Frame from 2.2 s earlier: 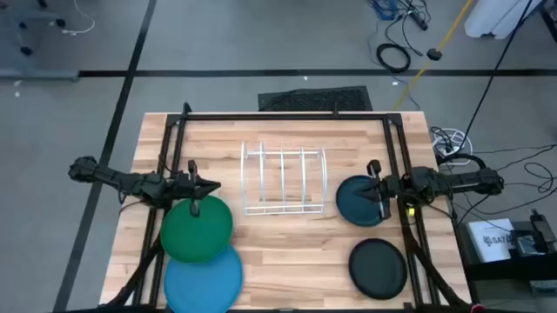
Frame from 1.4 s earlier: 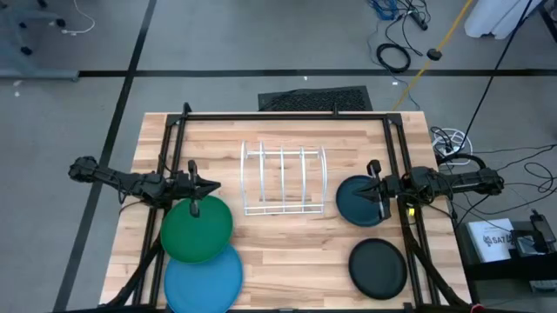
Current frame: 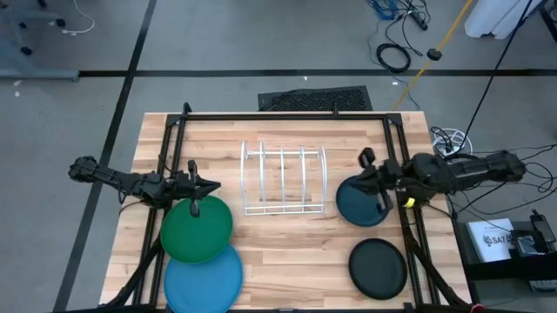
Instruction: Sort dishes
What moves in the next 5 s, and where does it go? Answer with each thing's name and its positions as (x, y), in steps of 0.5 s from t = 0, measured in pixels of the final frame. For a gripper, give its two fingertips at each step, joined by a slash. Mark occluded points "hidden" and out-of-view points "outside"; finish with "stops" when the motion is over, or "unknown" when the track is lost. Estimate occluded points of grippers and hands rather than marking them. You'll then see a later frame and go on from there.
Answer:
green plate: (197, 229) (197, 229) (197, 229) (197, 229) (197, 229) (197, 229) (197, 228) (200, 226) (205, 220) (202, 215) (203, 207)
robot's left gripper: (220, 185)/(220, 187) (214, 174)/(214, 176) (178, 177)/(176, 178) (181, 173)/(178, 178) (188, 172)/(183, 182) (189, 170)/(184, 180) (190, 169)/(185, 179) (190, 169)/(185, 179) (189, 168)/(185, 178) (159, 147)/(153, 157) (140, 140)/(133, 151)
robot's right gripper: (343, 185)/(343, 185) (281, 219)/(281, 219) (220, 247)/(220, 247) (217, 266)/(215, 261) (221, 265)/(215, 251) (222, 256)/(217, 244) (224, 252)/(219, 241) (223, 247)/(221, 243) (219, 249)/(219, 249) (210, 251)/(210, 251) (221, 242)/(221, 242)

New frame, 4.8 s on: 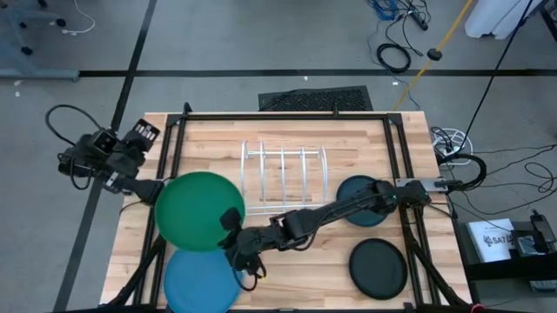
green plate: (200, 211) (207, 198) (213, 181) (229, 150) (247, 117) (265, 84) (273, 79) (278, 80) (276, 89) (262, 109) (250, 128)
robot's left gripper: (144, 139)/(137, 149) (138, 143)/(130, 153) (137, 147)/(129, 158) (138, 151)/(130, 162) (150, 156)/(143, 167) (179, 156)/(175, 166) (194, 155)/(191, 165) (203, 158)/(202, 168) (209, 157)/(209, 166) (218, 160)/(219, 169) (220, 161)/(221, 171)
robot's right gripper: (218, 244)/(218, 244) (224, 234)/(224, 234) (225, 219)/(225, 219) (226, 204)/(226, 204) (236, 179)/(236, 179) (263, 128)/(263, 128) (277, 107)/(277, 107) (278, 109)/(278, 109) (274, 116)/(274, 116) (256, 138)/(256, 138) (245, 158)/(245, 158)

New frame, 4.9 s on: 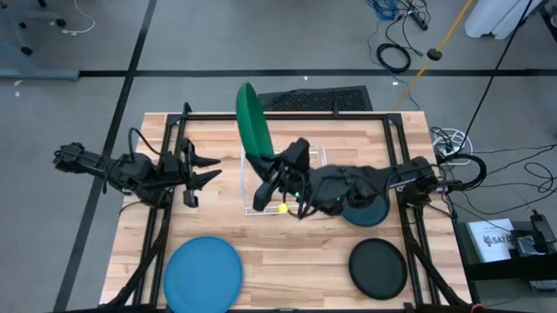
green plate: (254, 123) (239, 143) (239, 143) (242, 141) (246, 144) (248, 157) (249, 159) (250, 152) (254, 147) (257, 152) (259, 169)
robot's left gripper: (220, 161)/(221, 171) (219, 160)/(220, 170) (206, 152)/(206, 162) (198, 149)/(198, 159) stops
robot's right gripper: (248, 153)/(248, 153) (231, 169)/(231, 169) (229, 169)/(229, 169) (229, 155)/(229, 155) (232, 157)/(232, 157) (233, 157)/(237, 155) (236, 154)/(244, 151) (240, 151)/(246, 148) (251, 151)/(255, 149) (254, 157)/(258, 155) (254, 161)/(264, 156)

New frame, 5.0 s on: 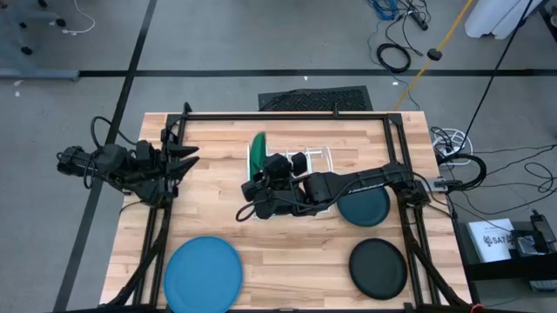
light blue plate: (203, 276) (203, 276) (203, 276) (203, 276) (203, 276) (203, 276) (205, 271) (202, 265) (224, 219) (247, 173) (272, 132)
robot's left gripper: (199, 149)/(200, 158) (203, 153)/(203, 162) (208, 158)/(208, 167) (209, 160)/(209, 168) (211, 164)/(211, 171) (215, 166)/(215, 173) (217, 167)/(217, 174) (214, 164)/(213, 171) (173, 147)/(166, 155) (153, 152)/(144, 162) (162, 159)/(153, 168)
robot's right gripper: (254, 161)/(264, 156) (235, 228)/(238, 215) (246, 277)/(242, 266) (247, 287)/(239, 281) (242, 291)/(235, 287) (238, 293)/(235, 291) (238, 290)/(237, 290) (234, 287)/(234, 287) (234, 271)/(234, 271) (249, 229)/(249, 229) (281, 179)/(281, 179)

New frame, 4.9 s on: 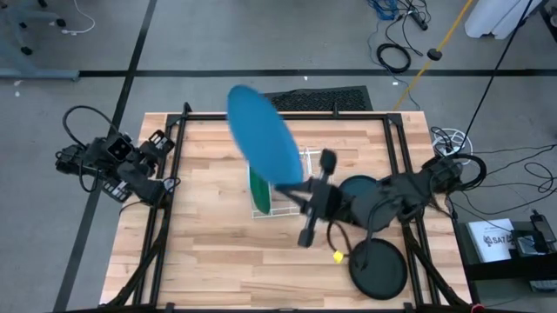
light blue plate: (265, 136) (302, 112) (300, 128) (298, 144) (287, 157) (279, 162) (277, 165) (278, 167) stops
robot's left gripper: (158, 157)/(150, 166) (172, 164)/(164, 174) (178, 165)/(170, 174) (191, 162)/(185, 171) (204, 166)/(199, 176) (208, 168)/(203, 178) (208, 169)/(203, 178) (208, 169)/(203, 178) (208, 169)/(203, 178) (210, 170)/(206, 180) (214, 173)/(210, 182)
robot's right gripper: (275, 187)/(275, 187) (300, 162)/(300, 162) (332, 157)/(332, 157) (318, 184)/(318, 184) (294, 196)/(294, 196) (282, 192)/(282, 192) (276, 193)/(276, 193) (275, 194)/(276, 193) (275, 196)/(278, 191) (281, 200)/(285, 191) (324, 202)/(332, 192)

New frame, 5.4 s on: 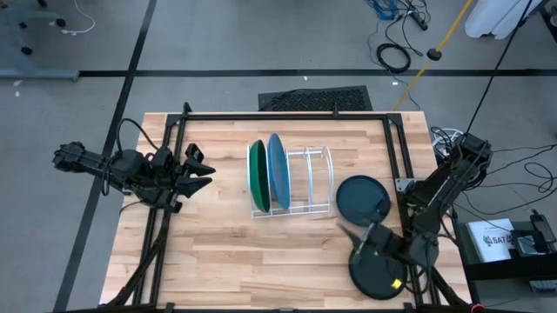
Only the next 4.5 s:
dark teal plate: (363, 201) (363, 201) (363, 201) (363, 201) (363, 201) (363, 201) (361, 197) (359, 192) (344, 179) (336, 171)
robot's right gripper: (337, 222)/(343, 210) (312, 258)/(312, 245) (305, 245)/(306, 231) (334, 218)/(336, 207) (351, 227)/(353, 217) (355, 227)/(358, 219) (353, 224)/(353, 223) (348, 213)/(348, 212) (336, 198)/(336, 198) (320, 212)/(320, 212)

